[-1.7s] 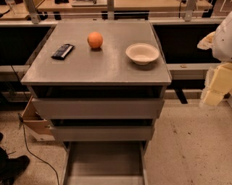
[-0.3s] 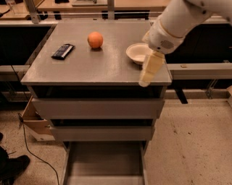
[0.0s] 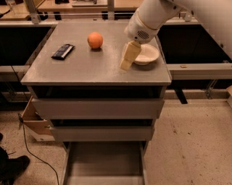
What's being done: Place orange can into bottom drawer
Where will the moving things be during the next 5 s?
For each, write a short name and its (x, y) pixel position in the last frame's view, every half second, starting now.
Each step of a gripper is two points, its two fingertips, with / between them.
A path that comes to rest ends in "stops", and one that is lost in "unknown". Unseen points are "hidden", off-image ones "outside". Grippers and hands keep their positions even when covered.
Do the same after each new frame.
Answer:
orange fruit: (95, 40) (95, 40) (95, 40) (95, 40) (95, 40) (95, 40) (95, 40) (95, 40) (94, 41) (93, 42) (95, 45)
robot gripper with yellowish fingers: (123, 70)/(125, 31) (123, 70)/(126, 31) (113, 66)/(119, 30) (98, 60)/(109, 28) (84, 53)/(98, 26) (81, 54)/(95, 28) (82, 52)/(96, 30) (84, 50)/(96, 31) (86, 51)/(96, 33) (88, 51)/(95, 35) (90, 54)/(96, 38)

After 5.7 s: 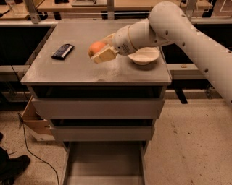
orange fruit: (98, 51) (97, 62) (100, 78) (106, 94) (111, 112) (114, 133) (112, 158) (109, 158) (102, 159) (94, 161) (88, 163)
robot gripper with yellowish fingers: (93, 60)/(99, 43) (92, 73)/(98, 51) (95, 92)/(100, 67) (100, 108)/(106, 81) (105, 126)/(110, 98) (108, 148)/(112, 120) (107, 171)/(111, 145) (104, 170)/(107, 145) (97, 171)/(101, 148) (89, 171)/(93, 151) (84, 173)/(88, 154)

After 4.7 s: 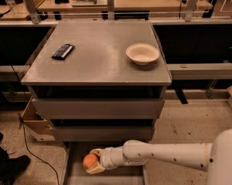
orange fruit: (91, 162) (88, 165) (87, 169) (86, 169) (85, 168) (89, 163) (91, 161) (93, 163) (94, 165) (96, 167) (97, 168)
robot gripper with yellowish fingers: (87, 171)/(90, 152) (84, 174)/(87, 156) (82, 178)/(86, 160) (82, 178)/(86, 161) (80, 177)/(85, 160) (84, 171)/(89, 155) (87, 169)/(92, 154) (88, 171)/(94, 156) (90, 173)/(95, 158) (93, 176)/(101, 156) (96, 180)/(106, 154)

